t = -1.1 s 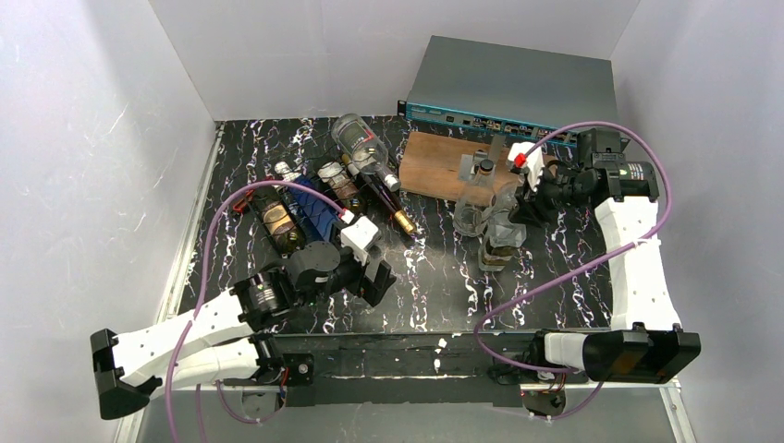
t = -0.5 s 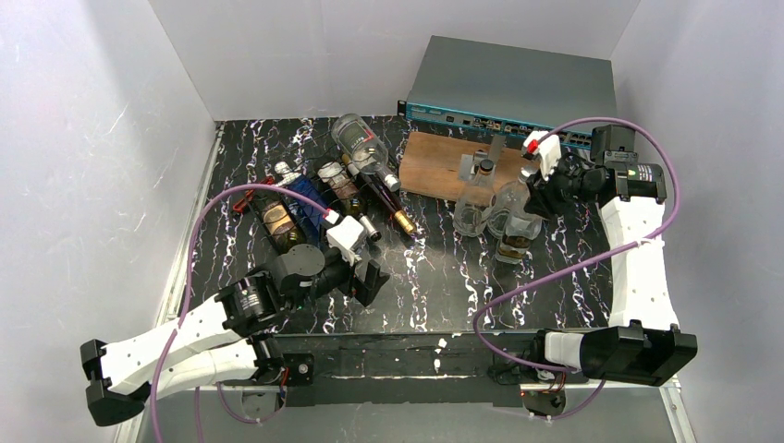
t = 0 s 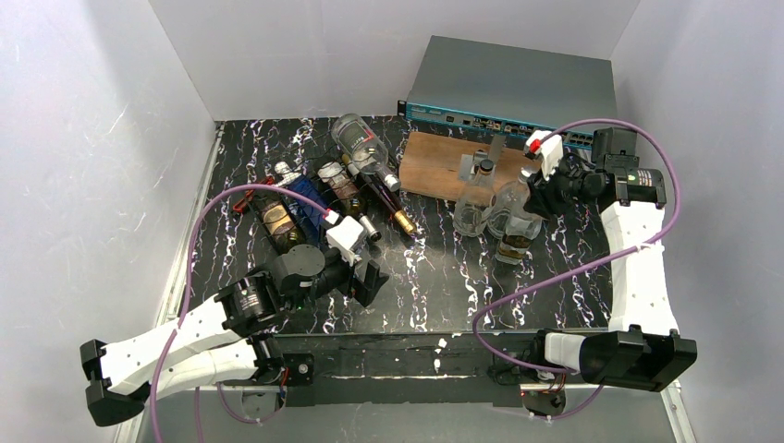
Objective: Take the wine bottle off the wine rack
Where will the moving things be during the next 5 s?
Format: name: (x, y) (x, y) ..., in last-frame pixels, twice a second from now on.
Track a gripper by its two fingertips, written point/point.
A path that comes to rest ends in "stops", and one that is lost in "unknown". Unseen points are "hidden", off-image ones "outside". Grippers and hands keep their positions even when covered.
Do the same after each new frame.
square clear bottle with dark label: (521, 230) (530, 228) (539, 227) (547, 216) (552, 211) stops
robot's left gripper: (360, 247)/(388, 275) (360, 247)/(388, 275) (359, 248)/(387, 275) (358, 248)/(386, 275) (358, 248)/(386, 275) (357, 247)/(385, 275) (356, 247)/(385, 274) (354, 246)/(383, 273) (352, 245)/(382, 270) (317, 221)/(353, 233) (309, 222)/(345, 228)
robot's right gripper: (525, 206)/(534, 196) (528, 206)/(536, 197) (543, 204)/(554, 195) (551, 189)/(563, 182) (550, 178)/(573, 165) (547, 176)/(576, 160) (544, 165)/(577, 143) (527, 175)/(555, 148) (514, 184)/(536, 159) (460, 191)/(476, 162) (417, 197)/(431, 163)

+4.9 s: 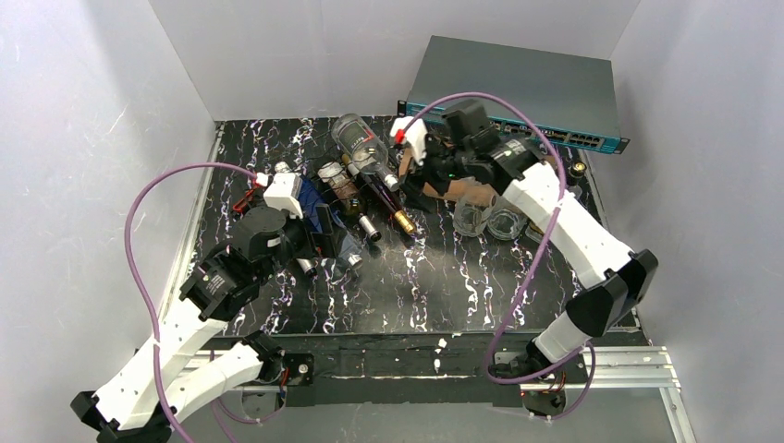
robot's right gripper: (404, 204)/(417, 169) (371, 185)/(397, 158) (367, 173)/(393, 154) (375, 172)/(394, 159) (375, 176)/(391, 165) stops

